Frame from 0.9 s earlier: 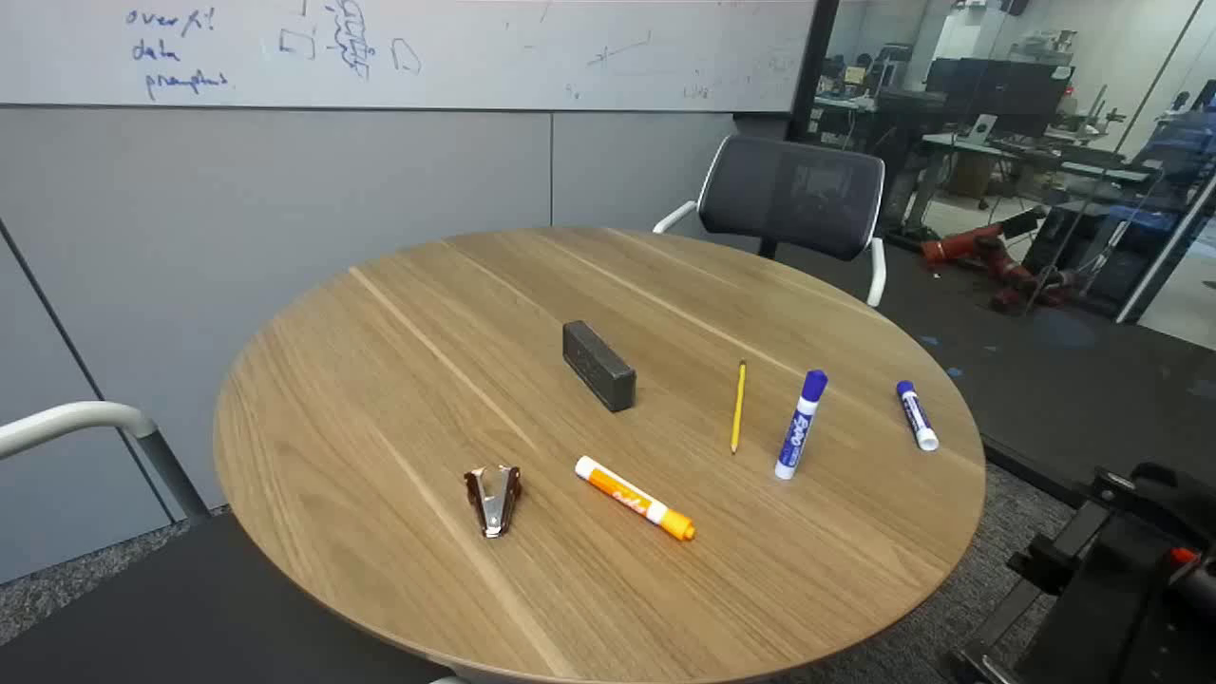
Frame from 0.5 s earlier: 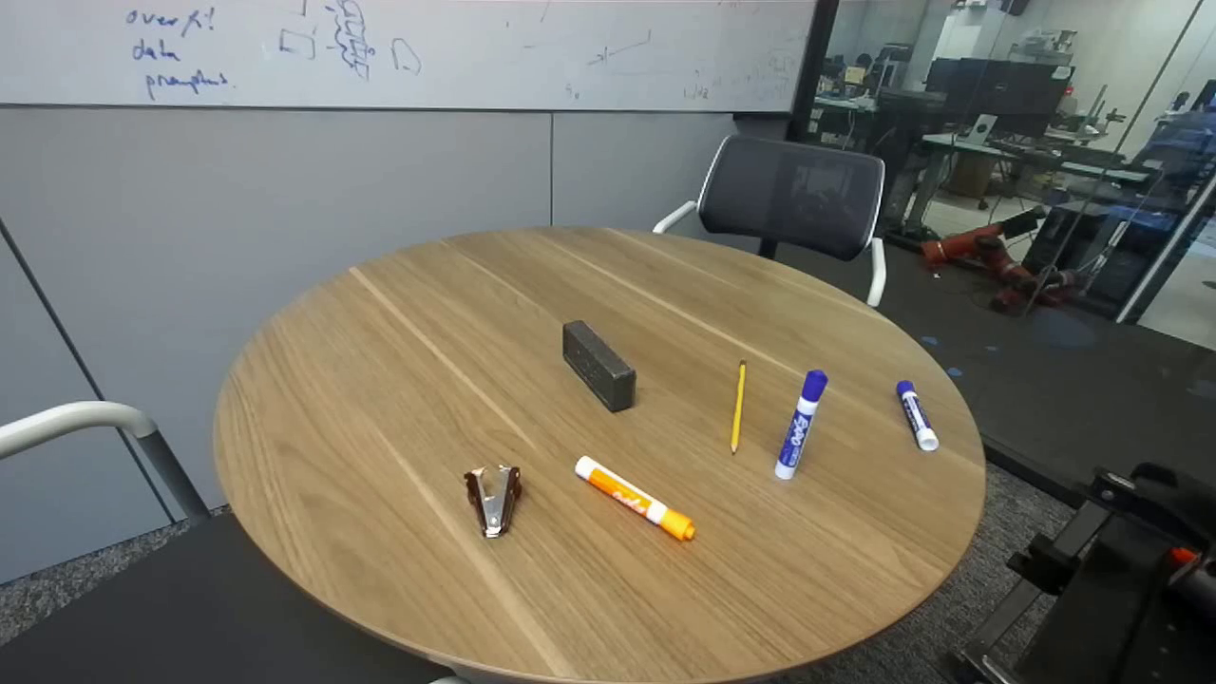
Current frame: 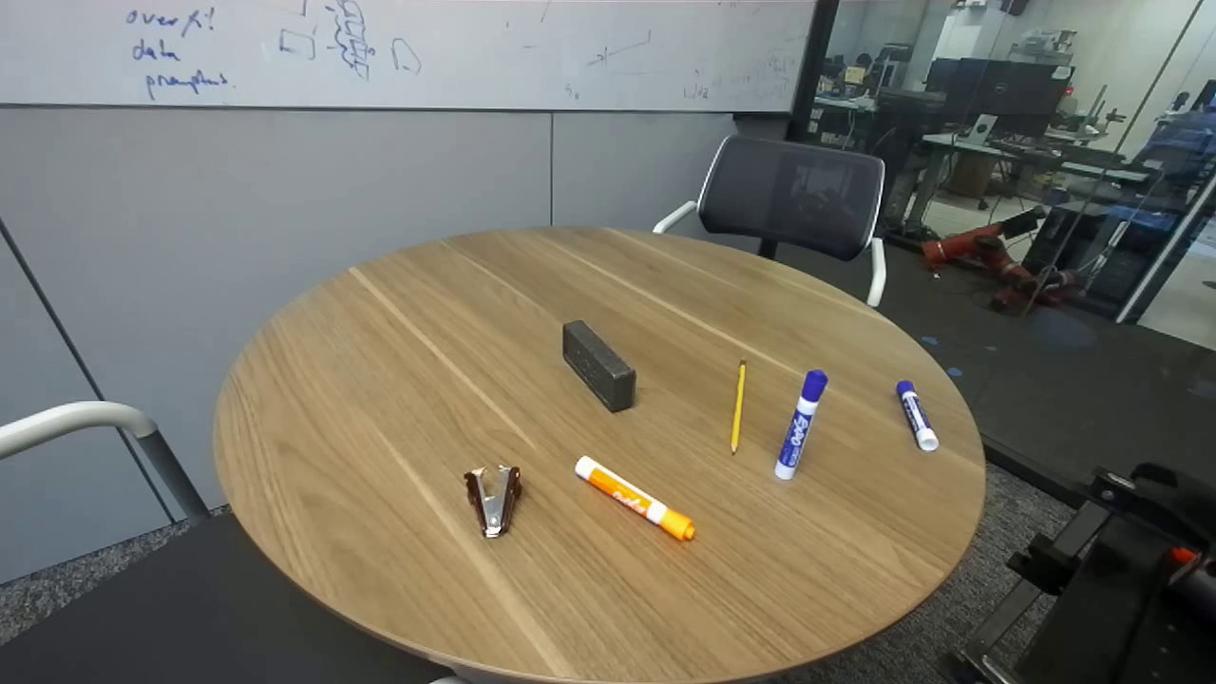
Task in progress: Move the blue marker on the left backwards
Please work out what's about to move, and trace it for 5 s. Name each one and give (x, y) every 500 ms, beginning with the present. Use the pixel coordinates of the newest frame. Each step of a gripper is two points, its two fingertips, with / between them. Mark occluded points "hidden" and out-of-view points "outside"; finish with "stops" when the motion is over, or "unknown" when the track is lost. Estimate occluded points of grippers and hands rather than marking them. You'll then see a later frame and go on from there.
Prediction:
blue marker: (800, 424) (800, 424) (800, 424) (800, 424) (800, 424) (800, 424) (800, 424) (806, 384) (824, 263) (837, 199) (812, 229)
gripper: outside outside (1162, 244)/(1104, 271) (994, 307)/(917, 330) (909, 347)/(828, 368) (871, 362)/(792, 383) (847, 390)/(785, 409) (825, 400)/(807, 406) (831, 276)/(813, 278) (876, 156)/(859, 153) (826, 216)/(811, 213)

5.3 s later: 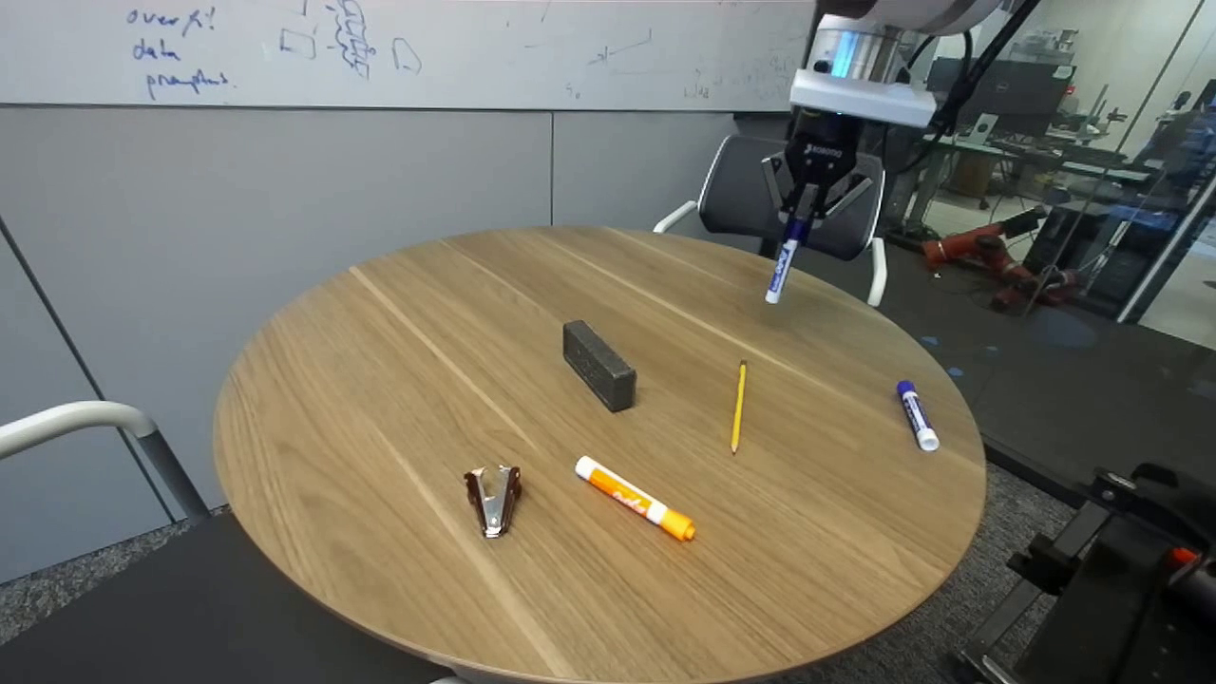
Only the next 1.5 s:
blue marker: (785, 260) (775, 272) (765, 285) (758, 293)
gripper: (801, 245)/(786, 243) (775, 281)/(762, 278) (778, 281)/(751, 276) (801, 246)/(741, 238)

